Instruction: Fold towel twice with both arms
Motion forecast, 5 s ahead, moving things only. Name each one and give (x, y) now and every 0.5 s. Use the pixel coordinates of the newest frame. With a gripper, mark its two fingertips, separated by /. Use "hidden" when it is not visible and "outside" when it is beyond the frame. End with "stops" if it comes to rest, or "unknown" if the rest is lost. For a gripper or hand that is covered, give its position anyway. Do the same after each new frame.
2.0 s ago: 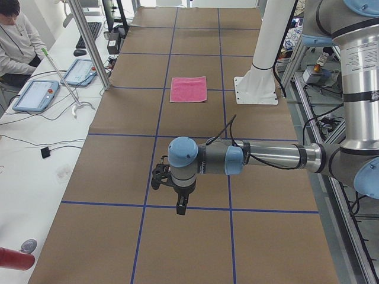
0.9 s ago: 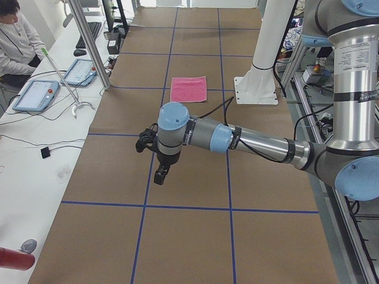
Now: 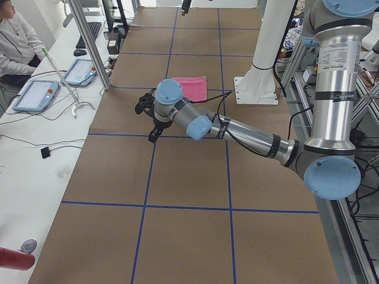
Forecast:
robot's left gripper: (154, 140)/(165, 124) (172, 120)/(176, 103) (187, 108)/(186, 93) (205, 101)/(202, 87) (212, 99)/(209, 86) (211, 98)/(208, 87) (208, 100)/(205, 90) (207, 101)/(204, 92) (206, 102)/(204, 95) (205, 100)/(205, 97) (205, 99)/(205, 98)
robot's right gripper: (183, 13)/(187, 11) (187, 23)/(192, 22) (191, 34)/(198, 34) (198, 44)/(205, 45) (200, 50)/(206, 52) (199, 55)/(204, 57) stops

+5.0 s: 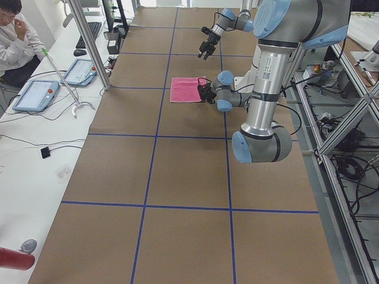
pink and grey towel: (188, 89) (188, 89) (188, 89) (188, 89) (188, 89) (188, 89) (188, 89) (188, 89) (188, 89) (191, 86) (194, 84)
robot's left gripper: (205, 99)/(205, 98) (205, 98)/(205, 98) (205, 98)/(205, 98) (205, 98)/(205, 98) (205, 98)/(205, 98) (205, 99)/(205, 98) (205, 99)/(205, 98) (205, 99)/(205, 98) (205, 98)/(205, 98) (207, 89)/(207, 88) (207, 84)/(207, 83)
robot's right gripper: (199, 56)/(204, 58) (199, 60)/(202, 61) (197, 68)/(202, 69) (197, 73)/(201, 74) (198, 74)/(203, 74) (200, 73)/(205, 74) (202, 75)/(207, 75) (203, 75)/(206, 75) (204, 74)/(204, 74) (206, 65)/(206, 65) (206, 65)/(206, 65)

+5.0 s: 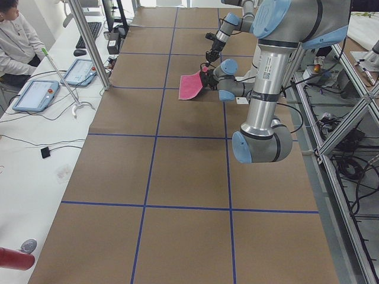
robot's left gripper: (207, 84)/(207, 83) (198, 87)/(198, 87) (194, 87)/(194, 87) (191, 88)/(191, 88) (187, 91)/(187, 90) (186, 92)/(186, 92) (187, 95)/(184, 88) (191, 97)/(186, 84) (194, 97)/(189, 85) stops
robot's right gripper: (206, 65)/(206, 65) (199, 65)/(199, 65) (193, 67)/(193, 67) (190, 66)/(190, 66) (189, 67)/(189, 67) (189, 67)/(189, 67) (181, 64)/(186, 65) (175, 58)/(183, 57) (170, 44)/(175, 39) (167, 20)/(168, 13) outside

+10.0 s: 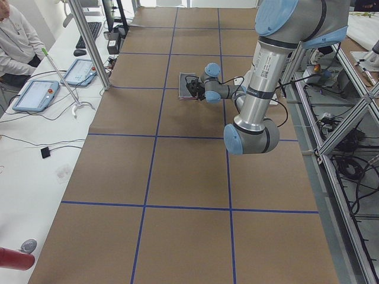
pink and grey towel: (188, 86) (188, 86) (188, 86) (188, 86) (188, 86) (188, 91) (188, 94) (188, 95) (188, 95) (189, 93) (190, 92)
robot's left gripper: (197, 99)/(193, 91) (197, 99)/(193, 92) (197, 99)/(193, 92) (197, 99)/(193, 93) (196, 98)/(194, 95) (194, 97)/(194, 97) (191, 101)/(191, 101) (190, 101)/(190, 101) (192, 93)/(192, 93) (192, 84)/(192, 84) (195, 80)/(195, 80)

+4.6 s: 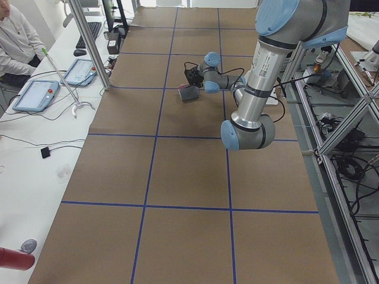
robot's left gripper: (193, 83)/(193, 83) (195, 80)/(195, 80) (196, 81)/(194, 78) (196, 85)/(194, 74) (184, 101)/(186, 90) (165, 134)/(173, 122) (163, 174)/(172, 159) (173, 202)/(181, 183) (178, 209)/(185, 189) (180, 210)/(186, 189) (181, 212)/(186, 190)
robot's right gripper: outside outside outside outside outside outside outside outside (186, 3)/outside stops

